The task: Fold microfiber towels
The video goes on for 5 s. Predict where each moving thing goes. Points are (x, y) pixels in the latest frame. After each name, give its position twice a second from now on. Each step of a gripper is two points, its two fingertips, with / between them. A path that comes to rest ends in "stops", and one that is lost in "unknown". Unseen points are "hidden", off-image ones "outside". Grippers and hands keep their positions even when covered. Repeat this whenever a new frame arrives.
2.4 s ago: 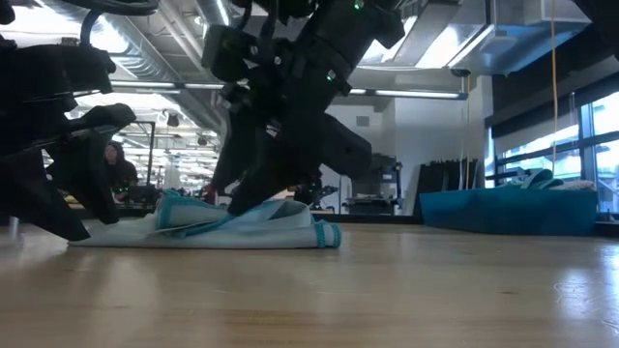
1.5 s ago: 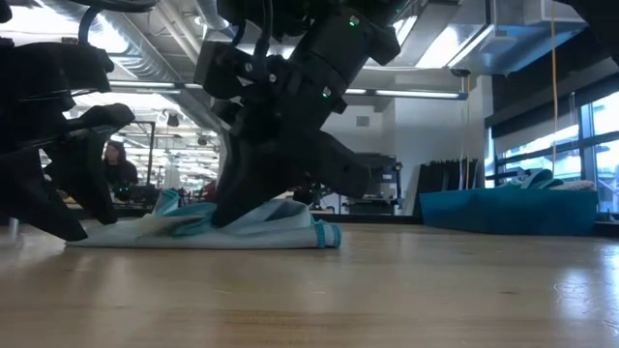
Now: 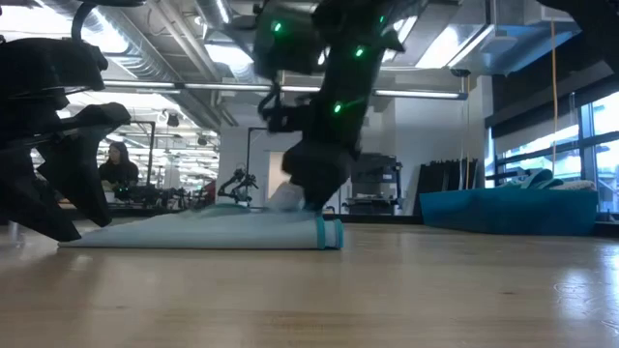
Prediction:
white towel with teal trim: (222, 227) (218, 229) (213, 231) (203, 231) (193, 232) (189, 232) (187, 231) (184, 231) (189, 231) (198, 232) (196, 232)
robot's left gripper: (98, 228)/(68, 245) (98, 228)/(68, 245) (96, 229)/(65, 245) (93, 230)/(61, 246) (105, 207)/(73, 219) (126, 216)/(82, 224) (144, 232)/(111, 248) (120, 232)/(90, 248) (134, 239)/(110, 255) (119, 219)/(95, 236) (130, 232)/(107, 249)
robot's right gripper: (307, 219)/(316, 206) (320, 177)/(337, 162) (244, 163)/(254, 152) (246, 242)/(252, 204) (240, 262)/(237, 222) (234, 260)/(234, 225) (247, 268)/(247, 234) (266, 278)/(267, 245) (259, 283)/(260, 276) (255, 276)/(255, 276) (232, 254)/(233, 254)

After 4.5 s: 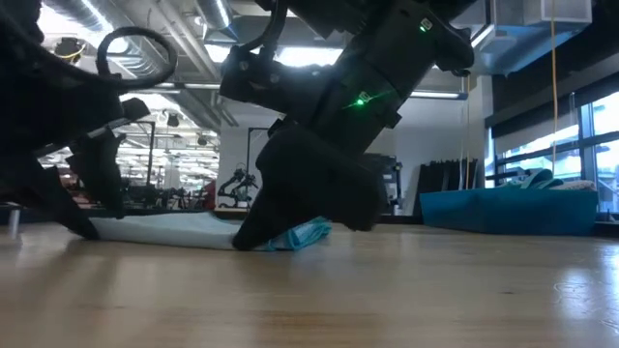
white towel with teal trim: (198, 232) (196, 232) (221, 221) (308, 198) (382, 175) (398, 156) (415, 137) (434, 124) (461, 138) (480, 151) (477, 149)
robot's left gripper: (119, 219)/(95, 236) (130, 232)/(107, 249) (128, 237)/(128, 237) (258, 183)/(258, 183) (361, 124)/(361, 124) (405, 108)/(405, 108) (405, 76)/(405, 76) (409, 56)/(409, 56) (444, 79)/(444, 79) (455, 108)/(455, 108) (452, 95)/(452, 95)
robot's right gripper: (255, 276)/(255, 276) (232, 254)/(233, 254) (224, 208)/(224, 207) (319, 118)/(319, 118) (391, 126)/(391, 125) (424, 113)/(424, 113) (419, 82)/(419, 81) (433, 91)/(434, 91) (478, 99)/(478, 98) (537, 126)/(538, 126) (497, 100)/(498, 100)

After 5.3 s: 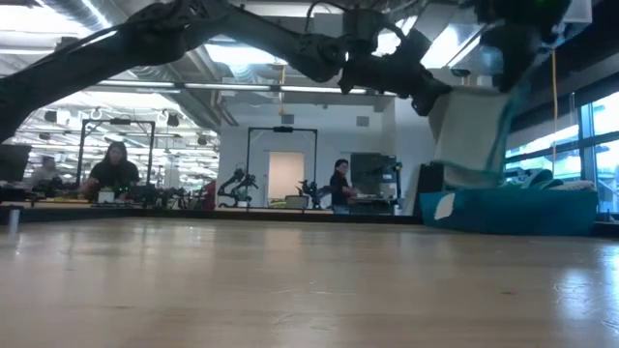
white towel with teal trim: (474, 141) (474, 151) (486, 165) (502, 174) (507, 176) (507, 176) (507, 176) (508, 178) (509, 180) stops
robot's left gripper: (448, 90)/(448, 90) (446, 101)/(446, 101) (433, 110)/(438, 118) (438, 109)/(444, 117) (410, 98)/(415, 103) (383, 113)/(384, 108) (351, 46)/(352, 40) (316, 48)/(317, 43) (310, 63)/(309, 57) stops
robot's right gripper: (503, 87)/(503, 87) (511, 119)/(511, 119) (515, 121)/(516, 121) (551, 152)/(552, 151) (530, 121)/(540, 115) (511, 124)/(521, 123) (495, 155)/(517, 153) (480, 178)/(498, 176) (495, 187)/(511, 185) (489, 189)/(500, 187) (500, 190)/(500, 190)

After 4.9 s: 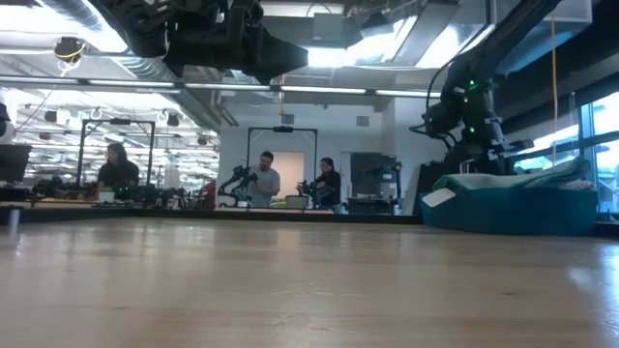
robot's left gripper: (309, 61)/(308, 55) (309, 62)/(307, 57) (309, 64)/(307, 58) (302, 76)/(301, 72) (232, 39)/(231, 32) (183, 50)/(181, 43) (174, 86)/(170, 77) (172, 92)/(167, 87) stops
robot's right gripper: (506, 197)/(507, 196) (478, 167)/(478, 167) (489, 183)/(497, 180) (435, 130)/(447, 129) (425, 65)/(428, 73) (472, 51)/(470, 56) (483, 93)/(481, 94) stops

